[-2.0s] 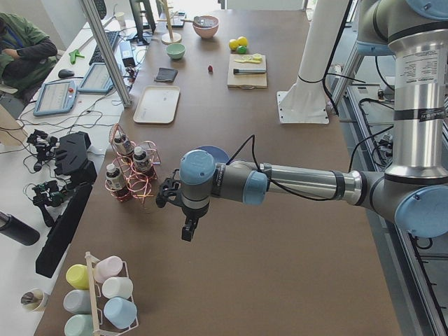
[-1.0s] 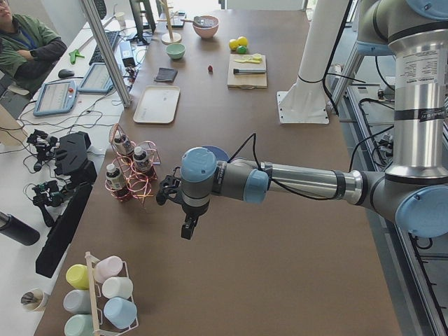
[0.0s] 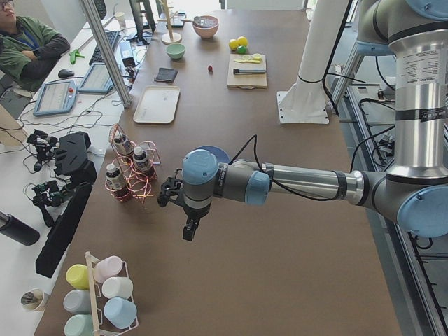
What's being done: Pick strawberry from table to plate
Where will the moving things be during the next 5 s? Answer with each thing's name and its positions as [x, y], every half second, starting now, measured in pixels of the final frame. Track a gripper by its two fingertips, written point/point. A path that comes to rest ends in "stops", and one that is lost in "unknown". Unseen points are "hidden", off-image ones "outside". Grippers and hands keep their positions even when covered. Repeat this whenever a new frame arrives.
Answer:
robot's left gripper: [191, 236]/[200, 212] [191, 237]/[201, 213] [193, 240]/[203, 216] [195, 243]/[205, 219] [190, 240]/[200, 216] [186, 233]/[196, 210] [186, 234]/[198, 211] [191, 225]/[200, 202] [197, 208]/[202, 187] [202, 195]/[205, 175] [202, 191]/[204, 173]
robot's right gripper: [220, 4]/outside [221, 4]/outside [222, 4]/outside [222, 4]/outside [222, 4]/outside [222, 3]/outside [222, 3]/outside [219, 7]/[218, 2] [214, 12]/[214, 8] [210, 20]/[211, 16] [210, 27]/[211, 22]

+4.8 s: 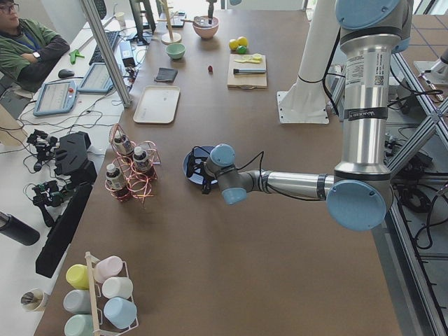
blue plate: [206, 165] [207, 164] [207, 164] [208, 161] [209, 139] [209, 116] [211, 102] [217, 102] [223, 102] [227, 102] [227, 102]
robot's left gripper: [202, 190]/[205, 171] [201, 193]/[203, 175] [201, 188]/[201, 180] [203, 180]/[203, 180] [199, 160]/[199, 159] [203, 131]/[203, 130] [217, 112]/[217, 111] [225, 112]/[224, 112] [228, 115]/[228, 115] [229, 115]/[229, 107] [230, 116]/[229, 102]
robot's right gripper: [210, 25]/[211, 20] [210, 28]/[211, 23] [210, 28]/[211, 23] [210, 28]/[211, 23] [210, 28]/[211, 23] [208, 33]/[209, 28] [206, 45]/[207, 40] [208, 57]/[209, 50] [210, 62]/[211, 55] [212, 65]/[213, 58] [208, 69]/[210, 62]

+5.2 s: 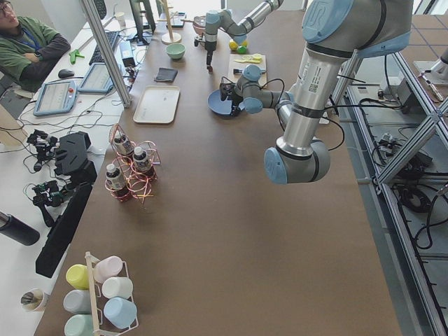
red strawberry: [210, 69] [210, 69] [209, 69] hidden hidden hidden hidden hidden hidden hidden [230, 102]
robot's left gripper: [230, 116]/[229, 102] [230, 116]/[228, 102] [229, 114]/[228, 99] [220, 114]/[221, 99] [210, 124]/[214, 110] [210, 140]/[214, 126] [217, 158]/[220, 142] [218, 164]/[222, 148] [218, 165]/[222, 148] [218, 164]/[222, 147] [214, 173]/[219, 157]
robot's right gripper: [208, 70]/[209, 63] [208, 72]/[209, 66] [208, 71]/[208, 69] [203, 71]/[204, 68] [207, 80]/[207, 78] [216, 92]/[216, 89] [225, 101]/[225, 98] [228, 104]/[228, 101] [229, 104]/[228, 101] [229, 104]/[228, 97] [220, 89]/[220, 81]

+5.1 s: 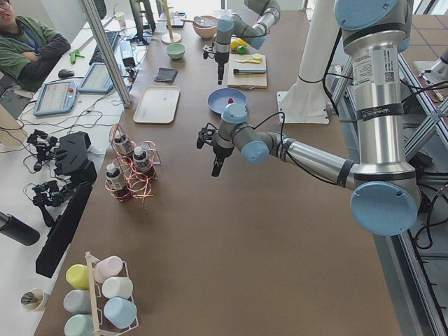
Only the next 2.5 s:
robot's left gripper: [213, 176]/[218, 160] [201, 210]/[209, 192] [194, 231]/[204, 209] [193, 236]/[203, 213] [196, 241]/[204, 217] [196, 244]/[205, 220]
robot's right gripper: [219, 85]/[219, 77] [209, 54]/[207, 46] [210, 22]/[208, 16] [213, 8]/[212, 3] [217, 5]/[216, 0] [217, 4]/outside

